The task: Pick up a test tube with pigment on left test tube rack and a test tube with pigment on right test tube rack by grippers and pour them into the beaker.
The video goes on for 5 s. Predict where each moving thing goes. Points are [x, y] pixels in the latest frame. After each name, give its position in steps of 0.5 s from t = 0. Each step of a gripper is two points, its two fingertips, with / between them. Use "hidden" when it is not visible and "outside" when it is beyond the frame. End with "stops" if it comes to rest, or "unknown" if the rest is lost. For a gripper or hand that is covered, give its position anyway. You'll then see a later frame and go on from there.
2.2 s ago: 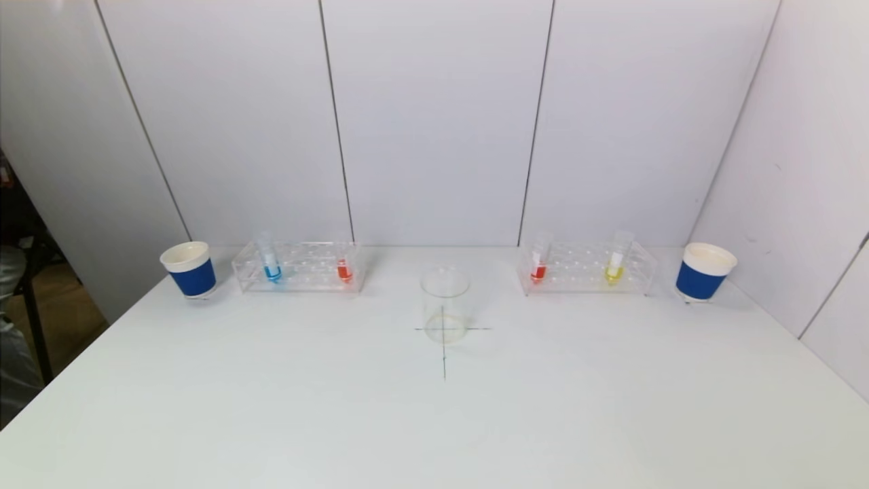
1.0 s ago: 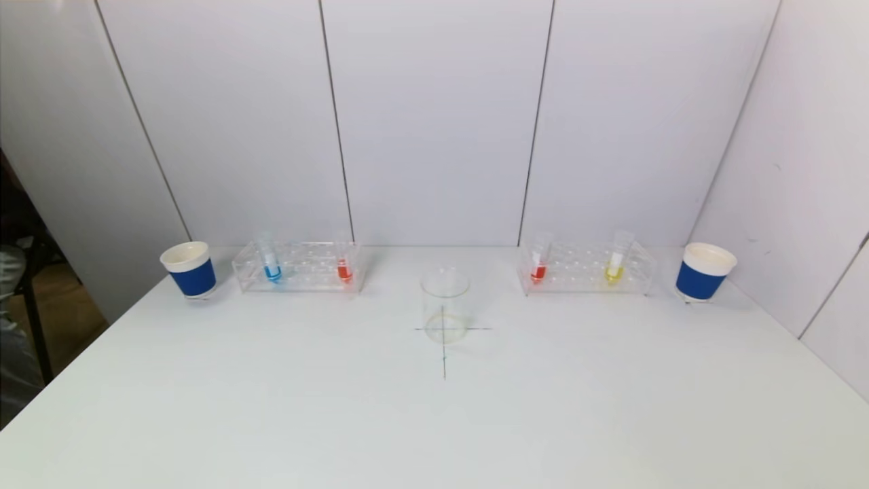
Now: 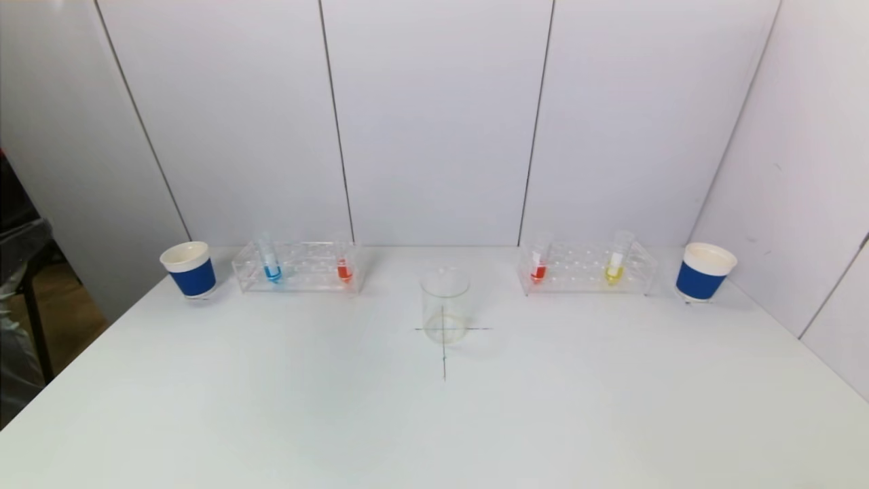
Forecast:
robot's left gripper: outside/[37, 216] [82, 211]/[176, 220] [178, 212]/[255, 218] [250, 225]/[315, 231] [289, 243]/[348, 248] [302, 245]/[356, 249] [298, 241]/[351, 244] [299, 242]/[351, 245] [304, 240]/[356, 243] [310, 235]/[360, 238] [315, 235]/[365, 238]

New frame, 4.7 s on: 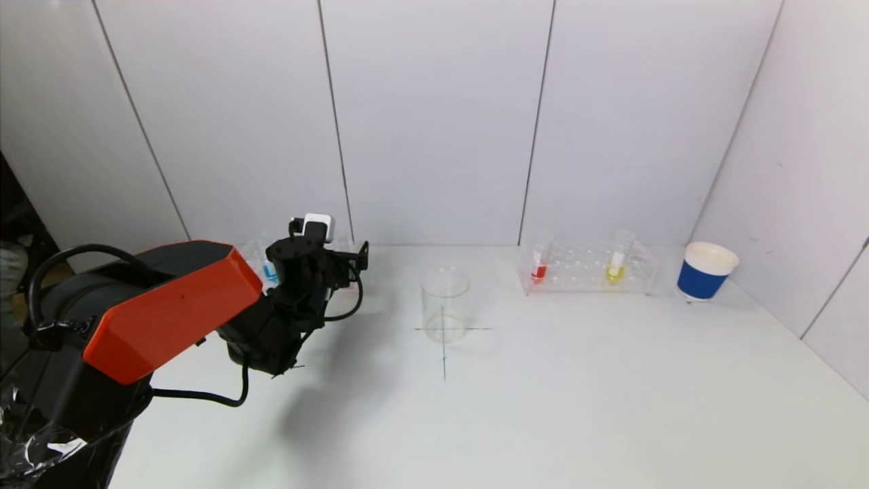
test tube with orange-red pigment: [342, 258] [342, 258] [342, 258] [343, 258] [343, 258] [344, 258] [341, 249] [342, 222] [347, 185] [362, 164] [395, 174]
robot's left gripper: [311, 235]/[361, 238] [315, 234]/[365, 238] [315, 234]/[365, 237] [319, 233]/[361, 235] [334, 234]/[346, 234] [335, 234]/[346, 235] [331, 226]/[343, 227] [326, 202]/[338, 202] [325, 158]/[338, 158] [358, 126]/[371, 128] [409, 134]/[419, 140]

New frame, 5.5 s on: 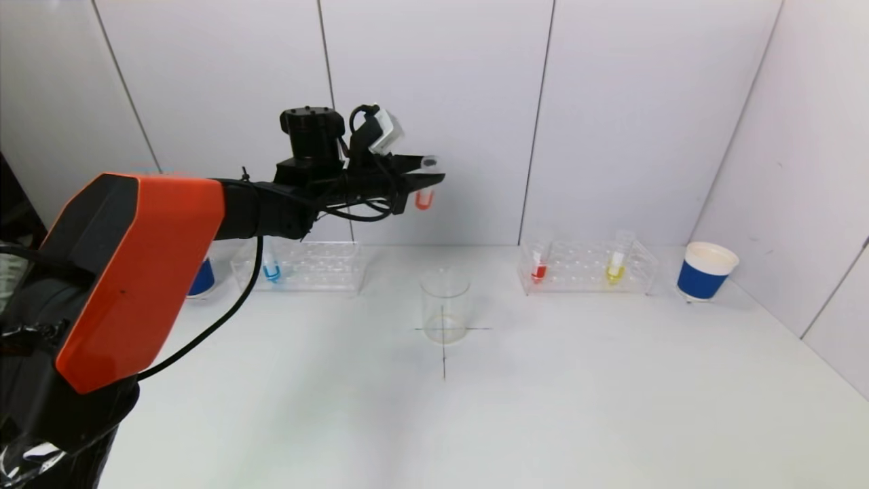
test tube with orange-red pigment: [426, 183] [436, 200] [440, 211] [438, 220] [435, 225] stops
robot's left gripper: [434, 153]/[441, 163] [448, 176]/[451, 189] [450, 191]/[452, 205] [448, 206]/[448, 220] [444, 207]/[444, 221] [442, 219]/[441, 232] stops

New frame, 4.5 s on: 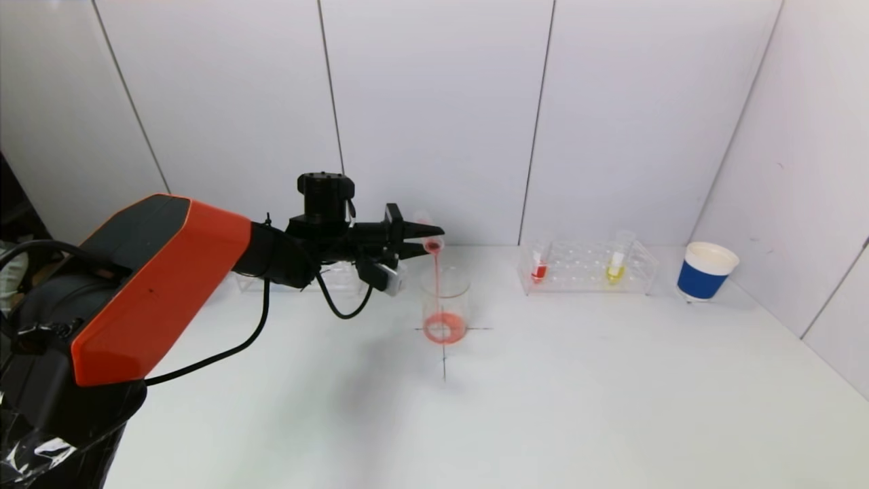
test tube with orange-red pigment: [430, 232] [430, 228] [432, 224] [434, 224] [420, 198] [405, 170] [390, 141] [308, 107] [203, 133] [142, 177] [151, 211]
robot's left gripper: [442, 227]/[439, 238] [444, 225]/[441, 235] [448, 221]/[444, 231] [449, 222]/[445, 232] [449, 220]/[444, 230] [440, 182]/[438, 196] [401, 117]/[407, 132] [322, 60]/[336, 68] [178, 83]/[195, 85] [122, 141]/[138, 140] [133, 180]/[148, 179]

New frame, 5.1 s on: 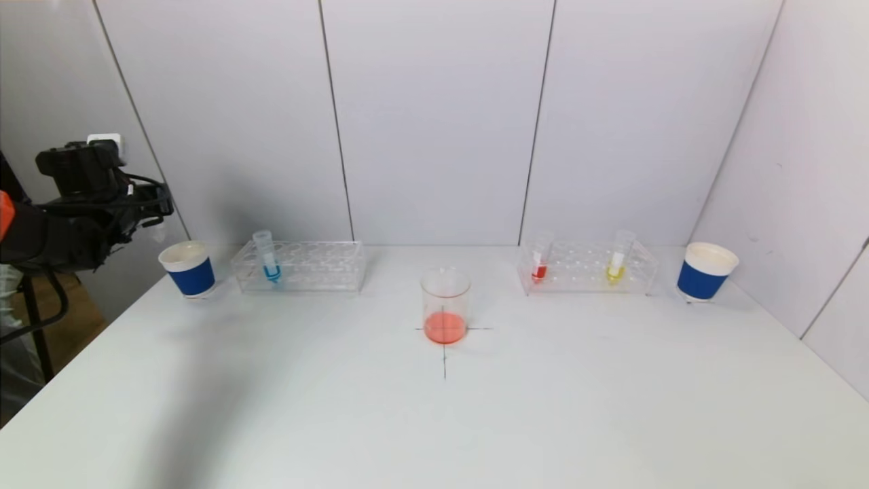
test tube with orange-red pigment: [152, 216] [169, 229] [177, 237] [182, 242] [181, 242] [184, 247] [191, 259] stops
robot's left gripper: [136, 185]/[150, 183] [153, 204]/[167, 203] [166, 215]/[179, 213] [164, 218]/[178, 216] [163, 218]/[177, 216] [160, 217]/[179, 215] [142, 219]/[196, 213] [151, 206]/[213, 202] [118, 187]/[199, 187] outside/[92, 252] outside

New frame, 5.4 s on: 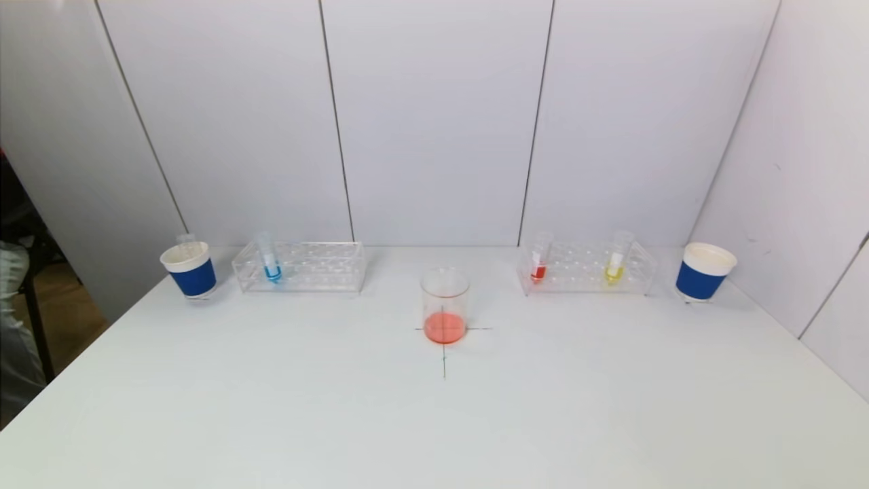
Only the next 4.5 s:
robot's right gripper: outside outside outside outside outside outside outside [785, 165]/outside [667, 194]/[738, 192] [627, 223]/[689, 222]

